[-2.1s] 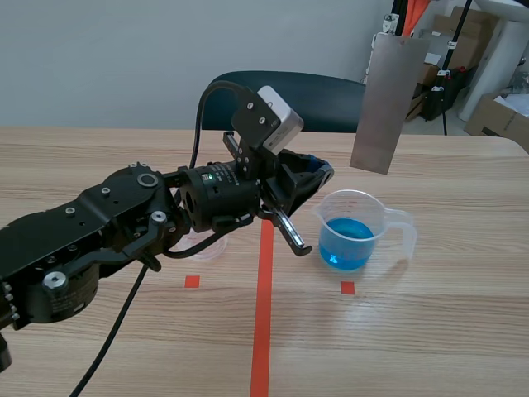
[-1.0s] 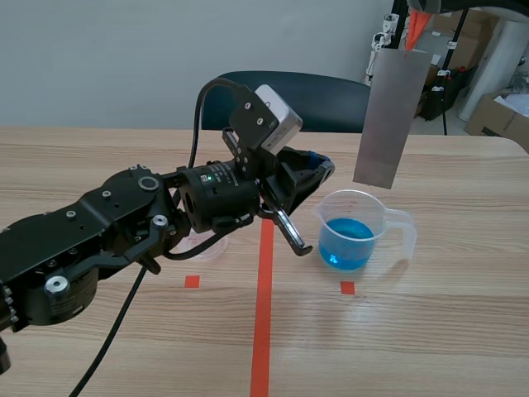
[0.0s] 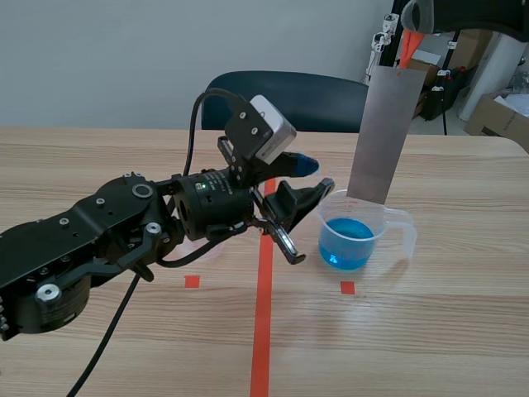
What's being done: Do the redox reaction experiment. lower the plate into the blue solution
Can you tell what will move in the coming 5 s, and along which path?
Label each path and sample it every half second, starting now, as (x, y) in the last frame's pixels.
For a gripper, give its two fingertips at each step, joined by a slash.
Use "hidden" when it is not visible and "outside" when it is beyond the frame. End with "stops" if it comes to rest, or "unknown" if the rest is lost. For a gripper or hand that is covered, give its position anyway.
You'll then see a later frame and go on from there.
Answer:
metal plate with orange clip: (384, 131) (382, 133) (380, 137) (377, 147) (373, 159) (363, 173) (354, 190) (352, 197) (345, 203) (353, 208) (349, 207)
robot's left gripper: (316, 170)/(326, 180) (246, 161)/(282, 202) (141, 179)/(188, 233) (62, 242)/(104, 307) outside/(35, 341) outside outside/(60, 389) (27, 339)/outside (78, 352)/outside (70, 347)/outside (68, 346)/outside
robot's right gripper: (417, 14)/(417, 14) (420, 20)/(420, 20) (407, 35)/(407, 35) (404, 55)/(404, 55) (394, 72)/(395, 71) (376, 91)/(377, 90) (363, 114)/(363, 114) (360, 122)/(361, 121) (352, 130)/(353, 130) (355, 137)/(356, 136) (348, 136)/(349, 136)

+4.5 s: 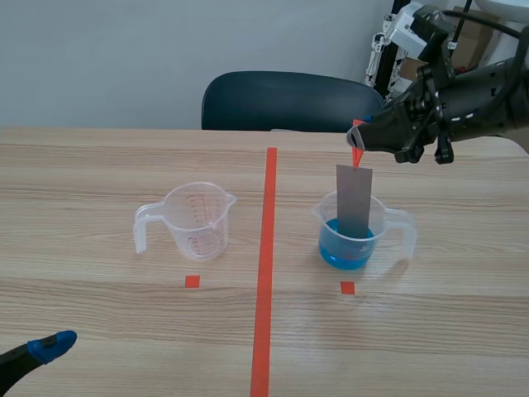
metal plate with orange clip: (353, 208) (349, 207) (345, 205) (341, 204) (341, 207) (348, 203) (348, 206) (349, 208) stops
robot's left gripper: (70, 347)/outside (68, 346)/outside (68, 346)/outside (68, 346)/outside (68, 346)/outside (68, 346)/outside (67, 345)/outside (67, 345)/outside (67, 345)/outside (59, 340)/outside (60, 341)/outside

